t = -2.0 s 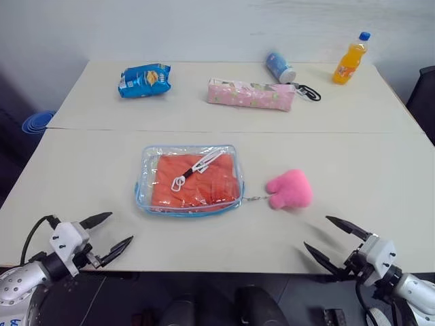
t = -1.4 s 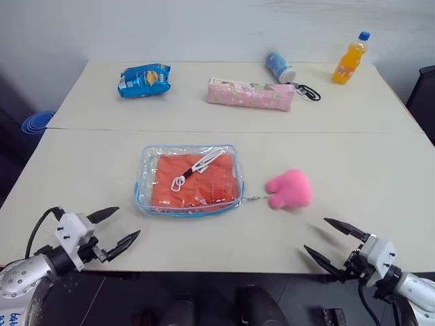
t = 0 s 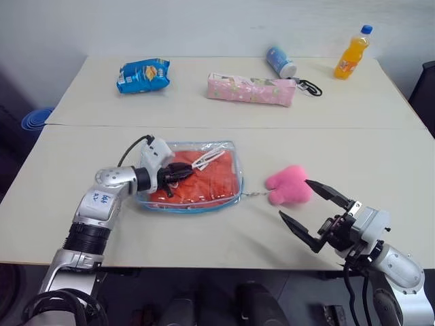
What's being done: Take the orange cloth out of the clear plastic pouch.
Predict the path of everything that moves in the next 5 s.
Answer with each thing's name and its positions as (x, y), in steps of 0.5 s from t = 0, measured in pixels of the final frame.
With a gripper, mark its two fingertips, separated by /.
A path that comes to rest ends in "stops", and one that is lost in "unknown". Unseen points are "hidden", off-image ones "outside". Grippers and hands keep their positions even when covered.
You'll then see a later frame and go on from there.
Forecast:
white coiled cable: (198, 165) (63, 153) (54, 181) (54, 177) (56, 177) (61, 179) stops
clear plastic pouch with blue trim: (190, 179) (190, 179) (190, 179) (191, 178) (199, 175) (230, 174) (263, 185) (264, 179) (262, 179) stops
orange cloth: (195, 180) (195, 180) (195, 180) (196, 180) (203, 177) (233, 175) (265, 187) (266, 180) (264, 180) stops
pink plush keychain: (291, 187) (291, 187) (291, 187) (291, 187) (293, 188) (311, 194) (343, 203) (343, 197) (340, 196) (336, 195) (352, 182)
left gripper: (192, 167)/(194, 171) (63, 157)/(67, 160) (56, 157)/(83, 164) (116, 165)/(133, 190) (166, 184)/(173, 208) (209, 199)/(211, 204) (238, 207)/(238, 211) (237, 198)/(236, 208) (221, 191)/(220, 213) (211, 181)/(210, 219) (212, 187)/(213, 223)
right gripper: (305, 180)/(279, 211) (275, 178)/(256, 216) (285, 179)/(268, 214) (305, 180)/(288, 213) (306, 200)/(291, 236) (331, 218)/(310, 253) (346, 224)/(321, 257) (354, 219)/(328, 248) (358, 201)/(334, 225) (355, 185)/(332, 205) (364, 183)/(357, 190)

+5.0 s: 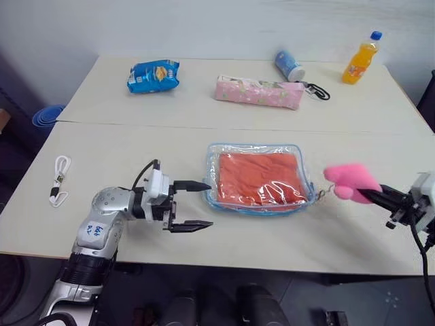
clear plastic pouch with blue trim: (259, 179) (254, 180) (256, 181) (254, 181) (255, 181) (256, 175) (253, 169) (253, 168) (256, 168) (262, 170) (271, 177)
orange cloth: (261, 181) (256, 181) (256, 183) (255, 183) (256, 183) (259, 177) (256, 171) (255, 170) (258, 170) (263, 172) (273, 180)
pink plush keychain: (352, 182) (309, 204) (285, 234) (298, 248) (300, 249) (302, 242) (302, 242) (303, 239) (303, 238) (240, 216) (177, 183)
left gripper: (212, 187)/(213, 223) (211, 188)/(213, 222) (213, 189)/(216, 222) (210, 191)/(212, 225) (209, 194)/(211, 228) (223, 192)/(222, 228) (262, 200)/(258, 238) (304, 222)/(298, 256) (292, 228)/(291, 244) (232, 208)/(236, 220) (174, 183)/(176, 185)
right gripper: (364, 183)/(357, 190) (326, 203)/(323, 214) (298, 226)/(294, 267) (311, 217)/(301, 260) (291, 187)/(288, 221) (301, 197)/(302, 200) (295, 193)/(296, 196) (294, 194)/(294, 197) (296, 197)/(297, 200) (301, 200)/(302, 203) (315, 213)/(315, 216)

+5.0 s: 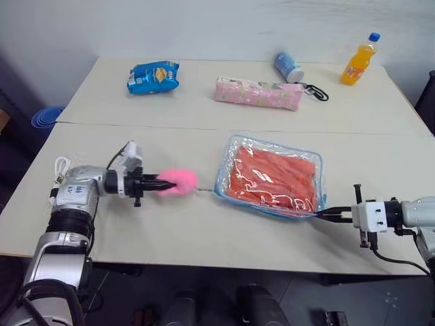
clear plastic pouch with blue trim: (271, 177) (264, 178) (266, 177) (267, 177) (270, 175) (273, 174) (275, 174) (272, 170) (268, 166) stops
orange cloth: (273, 180) (266, 181) (267, 180) (268, 179) (271, 177) (273, 176) (274, 175) (271, 171) (268, 167) stops
pink plush keychain: (177, 183) (167, 186) (175, 194) (179, 187) (182, 189) (184, 190) (188, 191) stops
left gripper: (174, 183)/(176, 185) (161, 176)/(164, 187) (178, 156)/(177, 188) (242, 175)/(235, 201) (243, 182)/(240, 189) (248, 175)/(248, 179) (252, 177)/(252, 181) stops
right gripper: (315, 213)/(315, 216) (320, 200)/(318, 211) (329, 197)/(319, 236) (309, 213)/(294, 250) (304, 216)/(288, 252) (294, 207)/(276, 238) (287, 189)/(266, 204) (282, 186)/(268, 199) (276, 184)/(266, 198) (272, 182)/(262, 194) (271, 183)/(261, 195)

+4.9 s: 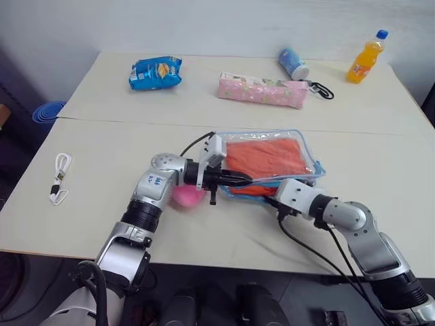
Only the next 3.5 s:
clear plastic pouch with blue trim: (267, 166) (266, 166) (268, 166) (284, 171) (269, 167) (252, 164) (248, 164) (245, 166)
orange cloth: (266, 167) (264, 166) (263, 169) (272, 200) (321, 201) (382, 181) (378, 187) (364, 199)
pink plush keychain: (188, 191) (186, 191) (186, 190) (187, 190) (183, 190) (168, 193) (164, 196) (162, 198)
left gripper: (253, 179)/(253, 182) (251, 179)/(251, 182) (251, 175)/(251, 179) (252, 172)/(252, 175) (243, 168)/(243, 171) (226, 171)/(226, 174) (224, 175)/(224, 178) (223, 177)/(223, 181)
right gripper: (273, 183)/(262, 197) (260, 180)/(258, 190) (267, 183)/(265, 190) (288, 213)/(283, 222) (357, 198)/(353, 208) outside outside (376, 217)/(373, 225)

